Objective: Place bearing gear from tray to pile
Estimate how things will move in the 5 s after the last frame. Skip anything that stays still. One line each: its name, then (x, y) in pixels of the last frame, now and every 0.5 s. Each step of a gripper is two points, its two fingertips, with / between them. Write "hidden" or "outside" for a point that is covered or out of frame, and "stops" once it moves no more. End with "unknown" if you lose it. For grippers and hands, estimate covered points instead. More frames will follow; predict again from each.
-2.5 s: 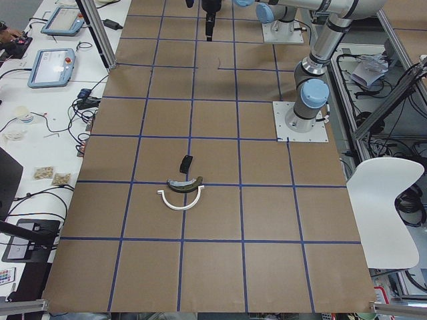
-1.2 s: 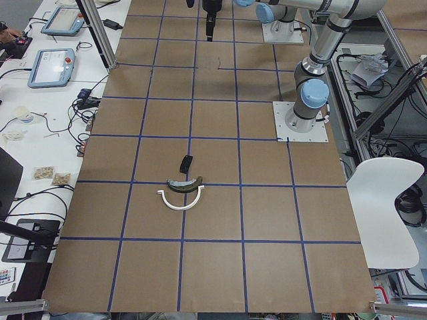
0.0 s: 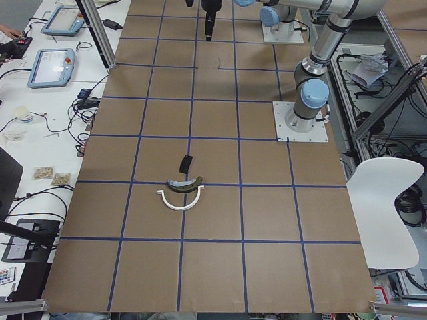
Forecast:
robot's left gripper: (209, 41)/(211, 28) (209, 41)/(211, 28) (210, 42)/(212, 29) (210, 43)/(212, 29) (210, 43)/(212, 29) (210, 46)/(212, 32) (202, 51)/(202, 37) (202, 61)/(199, 49) (206, 70)/(200, 60) (206, 75)/(200, 65) (207, 76)/(202, 68)
robot's right gripper: outside (194, 4)/(192, 2) (193, 28)/(192, 25) (196, 57)/(195, 55) (199, 65)/(196, 60) (193, 49)/(188, 40) (191, 13)/(186, 5) outside outside outside outside

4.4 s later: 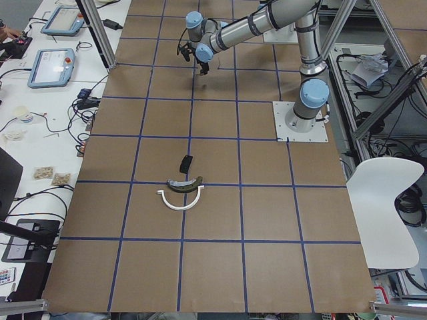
small black bearing gear: (202, 73) (202, 72) (202, 71) (201, 75) (200, 88) (206, 122) (209, 143) (209, 152) (207, 156) stops
robot's left gripper: (206, 74)/(200, 64) (207, 76)/(202, 67) (206, 74)/(204, 71) (204, 70)/(203, 69) (202, 90)/(202, 88) (210, 127)/(209, 125) (213, 148)/(213, 146) (213, 151)/(212, 148) (213, 156)/(209, 144) (209, 147)/(205, 131) (206, 132)/(202, 117)
robot's right gripper: outside outside outside outside outside outside outside (195, 4)/(195, 1) (197, 37)/(198, 34) (197, 60)/(198, 57) (198, 64)/(198, 60)

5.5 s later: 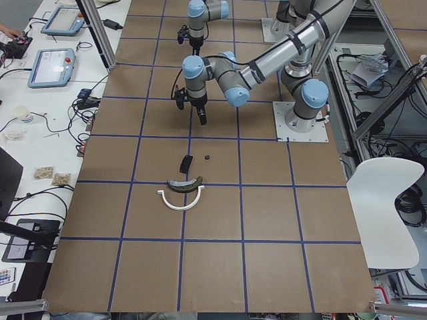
small black bearing gear: hidden hidden hidden hidden (194, 65) (196, 66) (197, 67) (197, 66) (196, 64) (192, 69) (190, 87)
robot's left gripper: (204, 124)/(200, 109) (203, 116)/(200, 102) (202, 106)/(199, 93) (199, 89)/(194, 76) (194, 68)/(188, 56) (196, 68)/(191, 58) (199, 69)/(194, 61) (198, 69)/(194, 62) (197, 67)/(195, 64) (194, 65)/(193, 62) (189, 87)/(188, 84)
robot's right gripper: (197, 65)/(198, 59) (196, 66)/(198, 57) (190, 47)/(191, 38) (195, 10)/(195, 1) outside outside stops

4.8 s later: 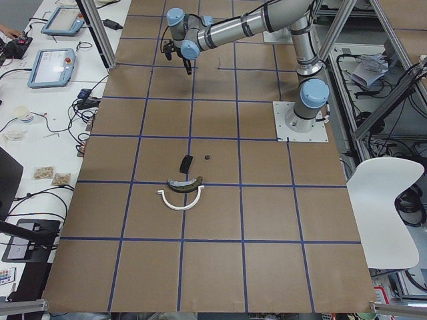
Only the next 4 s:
small black bearing gear: (189, 73) (190, 106) (194, 127) (199, 139) (203, 150) (206, 151) (208, 151) stops
robot's left gripper: (190, 75)/(189, 72) (193, 110)/(193, 106) (198, 134)/(198, 130) (203, 147)/(203, 143) (207, 152)/(207, 147) (206, 148)/(205, 138) (198, 93)/(197, 83) (208, 49)/(209, 39) (200, 56)/(200, 45)

